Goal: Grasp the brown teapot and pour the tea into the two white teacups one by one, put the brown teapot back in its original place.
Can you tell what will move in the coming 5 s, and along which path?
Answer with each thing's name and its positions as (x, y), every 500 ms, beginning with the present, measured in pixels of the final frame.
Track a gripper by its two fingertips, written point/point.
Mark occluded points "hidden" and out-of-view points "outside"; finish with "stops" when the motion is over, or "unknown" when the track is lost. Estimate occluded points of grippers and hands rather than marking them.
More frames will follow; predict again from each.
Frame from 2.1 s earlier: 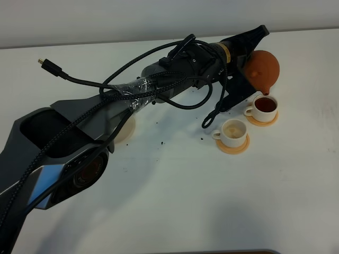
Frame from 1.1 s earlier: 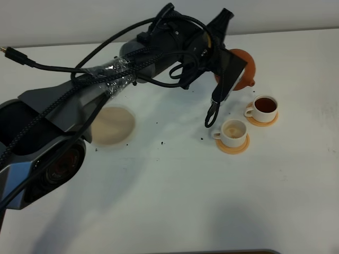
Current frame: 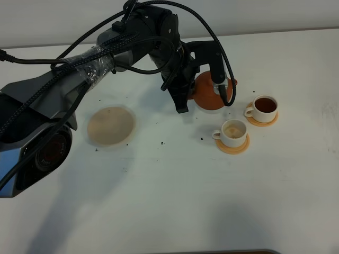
brown teapot: (211, 91) (210, 98) (204, 96) (201, 92) (172, 116) (186, 100) (194, 99) (203, 97) (210, 95) (215, 95) (217, 96)
black robot gripper: (192, 97)/(190, 92) (191, 103)/(189, 99) (182, 99)/(181, 94) (177, 96)/(176, 91) (147, 116)/(147, 111) (162, 96)/(161, 91) (173, 91)/(172, 86) (184, 86)/(182, 81) (193, 82)/(191, 77) (200, 81)/(198, 76) (203, 81)/(201, 76)

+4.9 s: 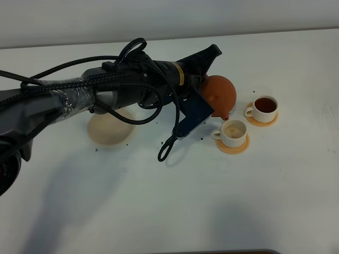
brown teapot: (217, 96) (218, 95) (221, 95) (226, 98) (230, 95) (232, 92) (234, 91) (235, 89) stops
black robot gripper: (202, 81)/(200, 77) (205, 79)/(203, 74) (209, 78)/(207, 73) (216, 80)/(214, 75) (220, 77)/(218, 73) (224, 72)/(221, 68) (226, 70)/(224, 66) (228, 67)/(226, 63) (230, 66)/(228, 62) (232, 67)/(230, 62) (233, 68)/(231, 63)

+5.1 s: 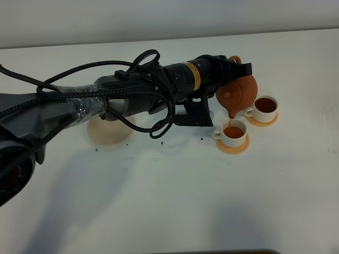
brown teapot: (236, 90) (240, 91) (244, 91) (245, 90) (245, 92) (246, 100) (251, 97) (246, 93) (245, 92) (246, 92) (246, 97)
black robot gripper: (234, 68)/(231, 63) (238, 69)/(235, 64) (241, 68)/(239, 64) (244, 68)/(241, 63) (244, 71)/(242, 66) (245, 78)/(242, 73) (250, 75)/(247, 70) (245, 72)/(243, 67) (244, 70)/(241, 66) (246, 71)/(243, 66) (248, 76)/(245, 71)

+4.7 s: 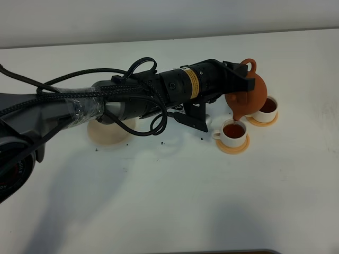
brown teapot: (246, 93) (247, 99) (247, 94) (234, 92) (206, 100) (191, 123) (177, 114) (151, 109) (118, 114) (108, 116) (110, 118)
black robot gripper: (247, 71)/(244, 67) (248, 79)/(246, 74) (245, 73)/(242, 68) (225, 74)/(222, 70) (185, 97)/(183, 92) (168, 129)/(167, 124) (156, 129)/(153, 125) (134, 128)/(129, 124) (106, 132)/(100, 129) (99, 134)/(93, 132) (102, 135)/(94, 133)

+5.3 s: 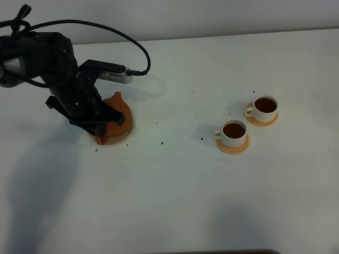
black robot gripper: (103, 136)/(95, 133) (100, 131)/(86, 127) (97, 125)/(77, 120) (72, 175)/(48, 174) (41, 242)/(13, 247) outside outside outside outside outside outside

